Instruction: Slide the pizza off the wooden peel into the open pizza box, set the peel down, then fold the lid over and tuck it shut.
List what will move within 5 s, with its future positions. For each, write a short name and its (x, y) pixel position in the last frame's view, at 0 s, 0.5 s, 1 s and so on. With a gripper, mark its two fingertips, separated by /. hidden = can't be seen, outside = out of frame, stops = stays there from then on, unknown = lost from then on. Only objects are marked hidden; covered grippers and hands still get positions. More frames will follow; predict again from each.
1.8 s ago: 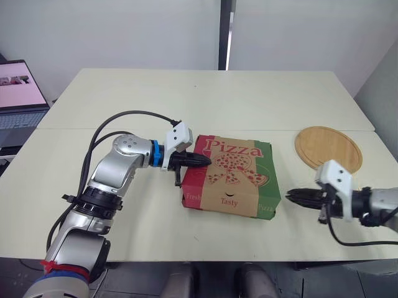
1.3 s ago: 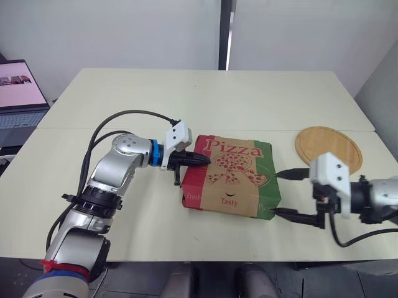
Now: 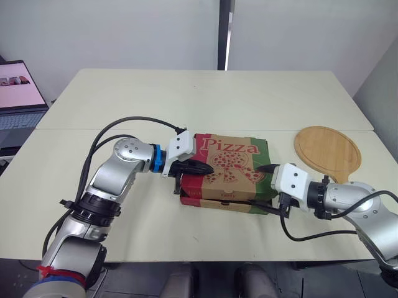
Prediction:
left gripper: (214, 169)/(213, 171) (214, 169)/(213, 171) (213, 168)/(213, 171) (213, 168)/(213, 171) (213, 168)/(212, 170) (213, 168)/(212, 170) (212, 167)/(212, 169) (205, 169)/(204, 172) (196, 173)/(195, 176) (188, 176)/(186, 179) (191, 176)/(190, 179)
right gripper: (248, 202)/(255, 169) (263, 196)/(271, 168) (278, 189)/(288, 166) (284, 188)/(292, 172) (275, 194)/(277, 189) (281, 193)/(282, 190) (244, 181)/(244, 179) (231, 180)/(231, 177) (228, 181)/(228, 178) (224, 182)/(225, 179) (223, 181)/(224, 178)

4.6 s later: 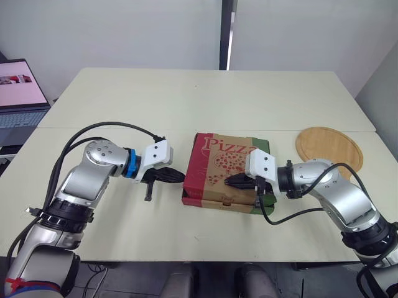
cardboard pizza box: (229, 174) (235, 174) (241, 173) stops
left gripper: (186, 177)/(185, 180) (192, 176)/(191, 179) (198, 174)/(198, 177) (201, 176)/(201, 179) (203, 179)/(202, 182) (204, 181)/(204, 184) (203, 178)/(202, 181) (196, 170)/(196, 173) (190, 169)/(191, 171) (196, 177)/(197, 179) (196, 181)/(197, 184)
right gripper: (224, 183)/(225, 179) (223, 181)/(224, 178) (223, 179)/(223, 176) (223, 179)/(224, 177) (224, 181)/(225, 178) (225, 183)/(226, 181) (225, 189)/(225, 186) (243, 173)/(243, 170) (276, 168)/(276, 166) (284, 179)/(285, 177) (281, 182)/(282, 179)

